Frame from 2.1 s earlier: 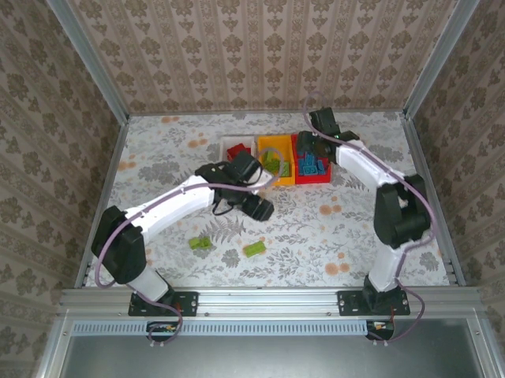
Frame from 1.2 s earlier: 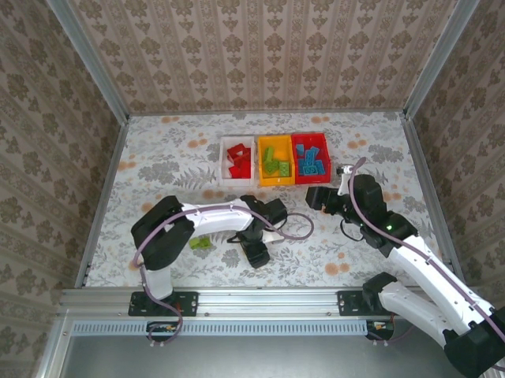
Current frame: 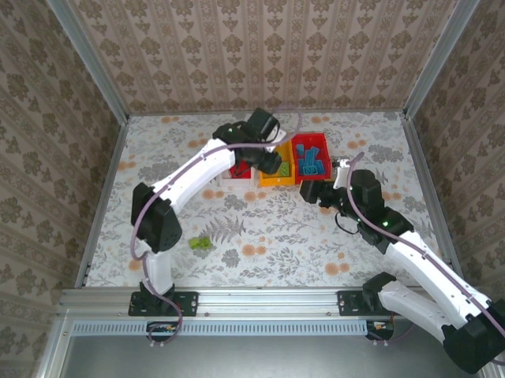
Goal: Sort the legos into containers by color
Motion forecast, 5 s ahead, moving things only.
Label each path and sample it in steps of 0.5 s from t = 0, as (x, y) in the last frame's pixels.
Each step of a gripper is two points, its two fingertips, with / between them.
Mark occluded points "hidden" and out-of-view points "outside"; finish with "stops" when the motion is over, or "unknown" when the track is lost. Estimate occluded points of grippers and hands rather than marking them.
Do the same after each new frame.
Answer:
small green lego brick: (204, 242) (204, 242) (204, 242) (204, 242) (204, 242) (203, 243) (213, 224) hidden hidden hidden hidden
robot's left gripper: (267, 164)/(274, 167) (276, 150)/(283, 151) (272, 151)/(284, 151) (213, 156)/(226, 153) (168, 229)/(183, 220) (162, 237)/(178, 228) (166, 233)/(181, 225) (207, 187)/(222, 183) (226, 177)/(241, 176) (236, 166)/(253, 166) (209, 182)/(230, 178)
robot's right gripper: (302, 182)/(319, 182) (293, 167)/(311, 167) (292, 168)/(310, 167) (238, 239)/(249, 220) (212, 256)/(219, 231) (201, 250)/(207, 231) (209, 244)/(211, 236) (264, 160)/(272, 155) (270, 154)/(278, 152) (268, 150)/(281, 147) (271, 137)/(288, 133)

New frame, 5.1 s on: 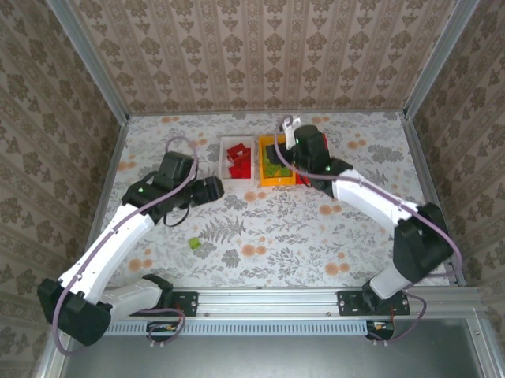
small green lego brick: (194, 243) (194, 243) (194, 243) (199, 234) hidden hidden hidden (283, 170) stops
robot's left gripper: (198, 195)/(219, 189) (186, 244)/(208, 234) (189, 247)/(203, 240) (192, 243)/(201, 239) (244, 171)/(252, 170) (274, 160)/(281, 160) (273, 167)/(286, 167) (259, 159)/(273, 157) (177, 179)/(203, 166) (138, 206)/(166, 196) (144, 191)/(171, 187)
robot's right gripper: (269, 146)/(286, 140) (252, 221)/(265, 205) (252, 223)/(265, 208) (253, 221)/(266, 206) (304, 157)/(324, 156) (310, 155)/(329, 157) (310, 157)/(330, 159) (319, 155)/(340, 157) (328, 165)/(359, 166) (349, 178)/(380, 182) (351, 180)/(379, 185)

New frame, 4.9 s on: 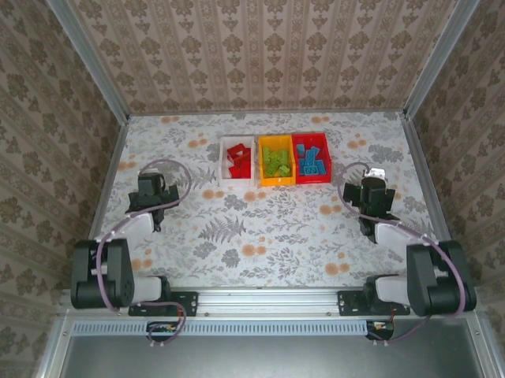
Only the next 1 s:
robot's left gripper: (141, 197)/(169, 192) (148, 185)/(175, 182) (148, 181)/(175, 178)
robot's right gripper: (353, 185)/(381, 190) (347, 184)/(374, 189) (344, 172)/(371, 175)

